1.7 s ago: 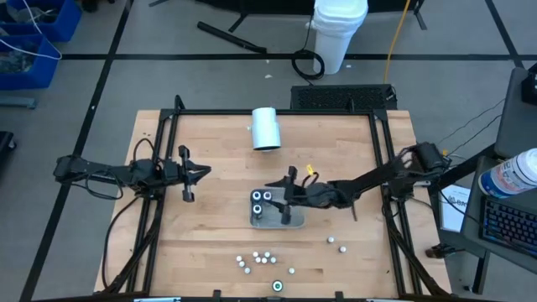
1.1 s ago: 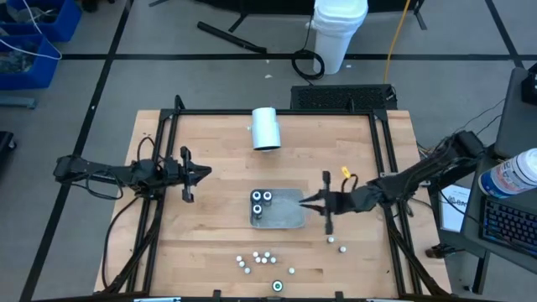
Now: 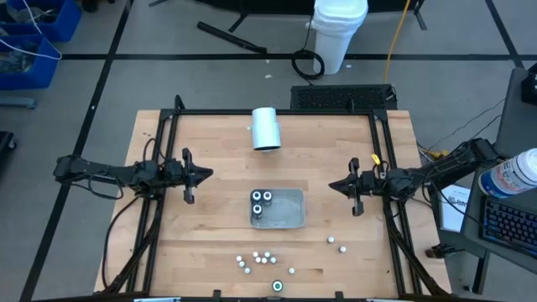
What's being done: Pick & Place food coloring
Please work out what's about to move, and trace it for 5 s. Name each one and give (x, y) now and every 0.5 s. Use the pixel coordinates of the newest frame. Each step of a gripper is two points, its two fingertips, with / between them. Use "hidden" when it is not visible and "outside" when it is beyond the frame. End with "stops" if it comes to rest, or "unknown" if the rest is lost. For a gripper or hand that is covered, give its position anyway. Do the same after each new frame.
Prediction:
robot's left gripper: (214, 171)/(215, 173) (213, 175)/(213, 177) (248, 226)/(247, 228) (272, 262)/(272, 265) (280, 289)/(275, 300) (283, 286)/outside (284, 273)/(279, 293) stops

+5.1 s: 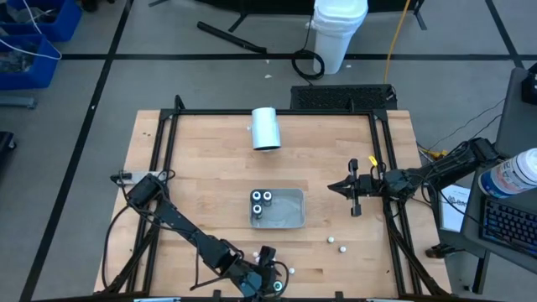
green food coloring bottle: (277, 286) (278, 284) (267, 267) (268, 240) (276, 225) (272, 217) (268, 215) (267, 214) stops
robot's left gripper: (282, 277)/(277, 291) (281, 280)/(278, 287) (270, 263)/(268, 272) (266, 232)/(267, 241) (278, 217)/(280, 225) (269, 209)/(273, 216) (270, 210)/(274, 216) (268, 210)/(272, 217) (264, 208)/(268, 214) stops

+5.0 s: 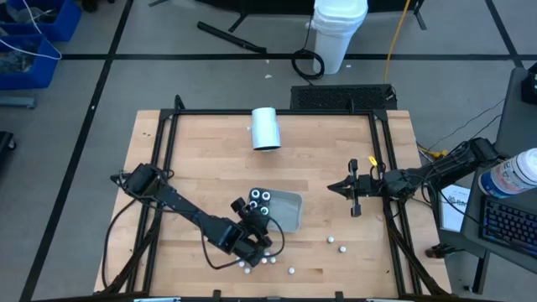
robot's left gripper: (263, 206)/(269, 217) (264, 206)/(271, 220) (234, 211)/(237, 216) (230, 202)/(231, 203) (244, 206)/(244, 206) (251, 213)/(252, 213) (251, 213)/(252, 213) (240, 201)/(241, 201) (225, 187)/(225, 187) (237, 195)/(237, 195) (239, 203)/(239, 203)
robot's right gripper: (328, 187)/(328, 187) (328, 187)/(328, 187) (326, 191)/(326, 191) (321, 204)/(321, 204) (316, 215)/(316, 215) (313, 207)/(313, 207) stops

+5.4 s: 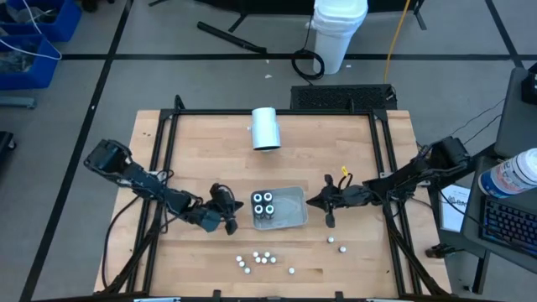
robot's left gripper: (244, 203)/(244, 203) (248, 198)/(248, 199) (252, 201)/(252, 201) (253, 197)/(253, 197) (250, 200)/(250, 200) (237, 202)/(237, 202) (213, 190)/(213, 190) (211, 181)/(211, 182) (212, 181)/(212, 181) (214, 175)/(214, 176) (213, 173)/(213, 175)
robot's right gripper: (305, 202)/(305, 202) (304, 202)/(304, 202) (305, 205)/(305, 205) (305, 208)/(305, 208) (306, 210)/(306, 210) (307, 213)/(307, 213) (306, 212)/(306, 212) (306, 210)/(306, 210) (308, 209)/(308, 209) (310, 195)/(310, 195) (325, 196)/(325, 196)

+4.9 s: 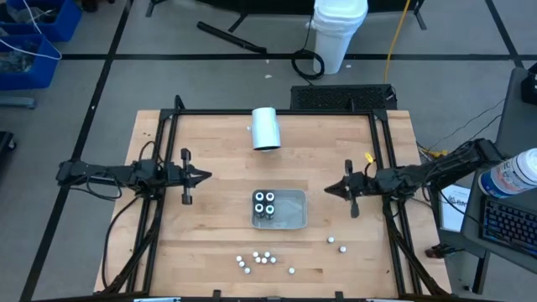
small white cap: (342, 249) hidden hidden hidden (342, 249) (342, 249) (346, 240) (345, 240) (345, 240) (344, 240) (336, 239)
robot's right gripper: (324, 190)/(324, 190) (334, 231)/(334, 231) (335, 254)/(335, 252) (339, 266)/(339, 255) (342, 261)/(343, 251) (342, 261)/(342, 251) (344, 244)/(346, 234) (344, 245)/(345, 236) (344, 245)/(346, 236) (345, 243)/(345, 238) (345, 246)/(345, 243)

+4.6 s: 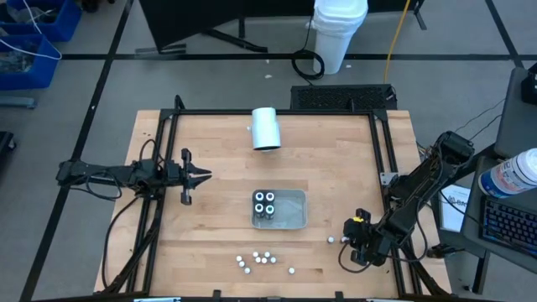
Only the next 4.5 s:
small white cap: (344, 240) (334, 238) (324, 237) (298, 199) hidden hidden hidden hidden hidden hidden
robot's right gripper: (345, 242)/(345, 239) (344, 248)/(344, 246) (324, 237)/(324, 234) (298, 200)/(298, 197) (293, 201)/(293, 199) (292, 206)/(292, 204) stops

